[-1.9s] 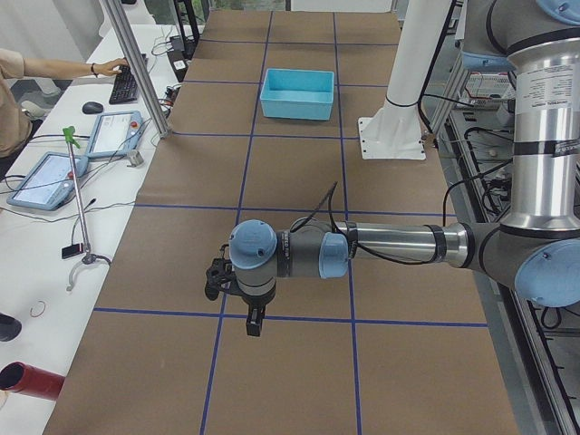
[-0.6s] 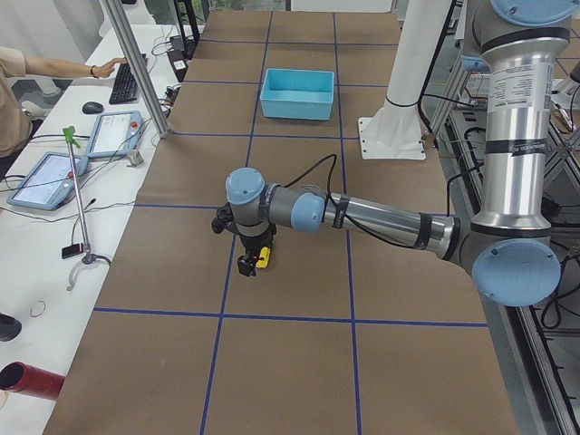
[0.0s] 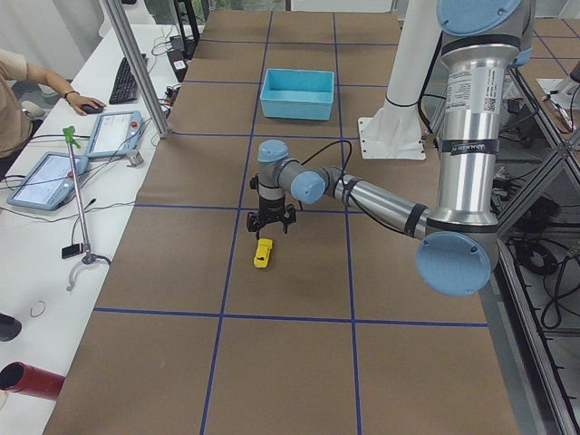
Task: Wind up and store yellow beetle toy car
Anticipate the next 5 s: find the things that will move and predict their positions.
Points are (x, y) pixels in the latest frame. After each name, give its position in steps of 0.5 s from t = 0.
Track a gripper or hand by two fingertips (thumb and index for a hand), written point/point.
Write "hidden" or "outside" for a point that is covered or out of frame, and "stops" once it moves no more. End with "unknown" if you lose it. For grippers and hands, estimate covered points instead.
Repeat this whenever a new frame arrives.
yellow beetle toy car: (263, 253) (263, 253) (263, 253) (263, 253) (262, 248) (261, 242) (260, 237) (263, 223) (266, 207) (267, 200) (268, 197)
person's hand with bracelet: (87, 114)/(102, 109) (100, 100)/(113, 94) (114, 85)/(123, 79) (127, 70)/(133, 64) (114, 83)/(123, 77) (99, 98)/(112, 91) (84, 112)/(101, 105) (87, 103)/(104, 97) (93, 91)/(110, 87) outside outside
robot's left gripper: (257, 240)/(283, 237) (246, 238)/(271, 244) (245, 240)/(269, 246) (250, 245)/(274, 250) (254, 250)/(274, 253) (256, 246)/(269, 249) (256, 234)/(268, 238) (255, 216)/(267, 218) (260, 197)/(273, 198) (265, 188)/(276, 189) (264, 189)/(276, 191)

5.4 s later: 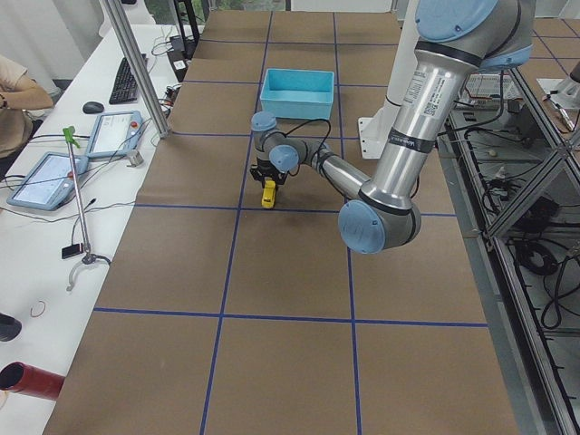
yellow beetle toy car: (269, 194) (270, 197) (271, 200) (271, 203) (271, 206) (271, 208) (271, 213) (271, 217) (270, 221) (269, 225) (269, 227)
robot's left gripper: (264, 190)/(276, 192) (264, 192)/(276, 194) (266, 196)/(278, 198) (267, 200)/(279, 203) (267, 203)/(279, 206) (267, 205)/(279, 208) (267, 209)/(279, 212) (267, 213)/(279, 216) (266, 217)/(278, 220) (266, 220)/(278, 223) (266, 222)/(278, 225)

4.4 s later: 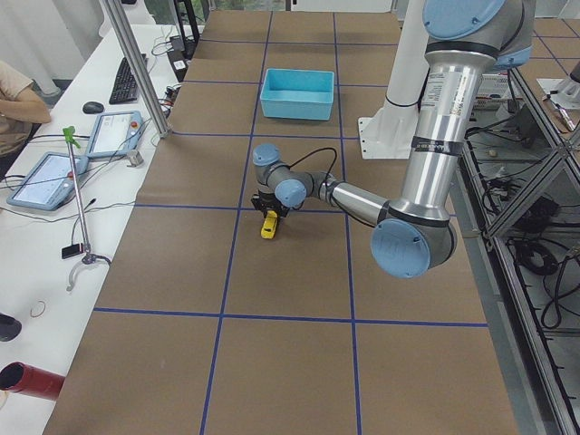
yellow beetle toy car: (269, 225) (269, 227) (268, 229) (268, 232) (269, 235) (268, 238) (267, 239) hidden (307, 128) stops
robot's left gripper: (266, 220)/(278, 223) (266, 222)/(278, 225) (264, 224)/(276, 228) (264, 227)/(276, 230) (265, 230)/(277, 234) (265, 233)/(277, 237) (260, 234)/(277, 238) (251, 234)/(275, 240) (242, 241)/(267, 244) (231, 265)/(257, 254) (235, 303)/(250, 274)

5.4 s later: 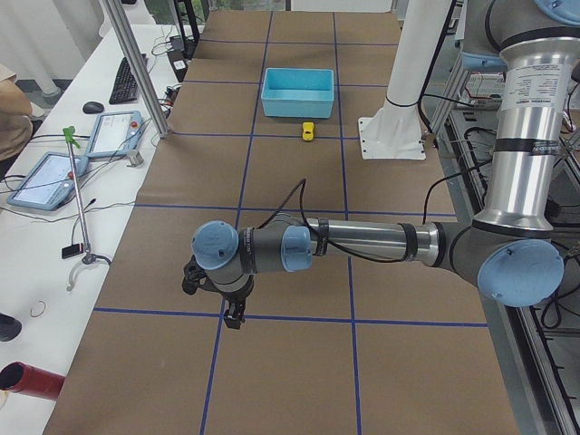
robot's left gripper: (241, 322)/(249, 288) (252, 328)/(257, 293) stops
robot's right gripper: outside (293, 14)/(283, 5) (289, 34)/(273, 27) (296, 62)/(277, 59) (312, 87)/(291, 84) (317, 110)/(297, 108) (316, 122)/(296, 120) (314, 128)/(295, 126) (315, 133)/(295, 131) (317, 135)/(300, 133) (314, 136)/(305, 134)

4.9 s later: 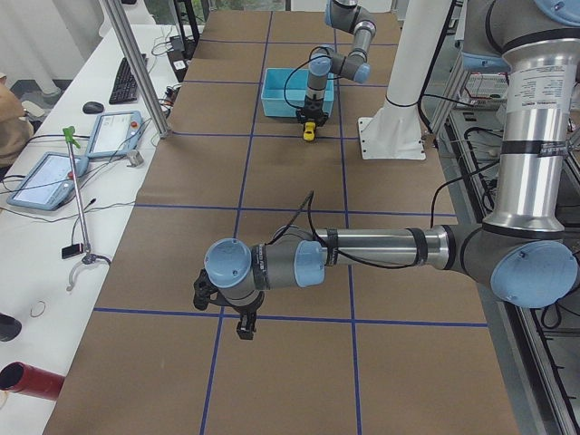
yellow beetle toy car: (309, 131) (307, 116) (305, 105) (302, 96) (299, 87) (302, 92) (304, 96) stops
robot's right gripper: (313, 136)/(304, 135) (314, 129)/(304, 127) (308, 94)/(298, 92) (305, 83)/(295, 82) (304, 93)/(295, 92) (306, 100)/(297, 100) (311, 104)/(301, 104) (310, 95)/(292, 93) (298, 59)/(279, 55) (271, 18)/(260, 8) (272, 1)/outside

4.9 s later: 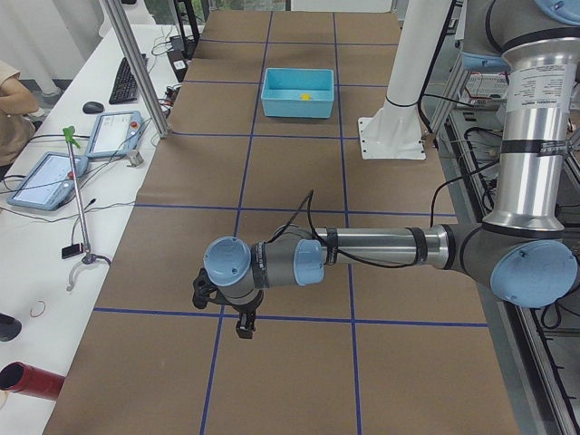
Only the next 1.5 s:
robot's right gripper: (269, 2)/outside (278, 4)/outside (280, 7)/(280, 0) (281, 9)/(281, 3)

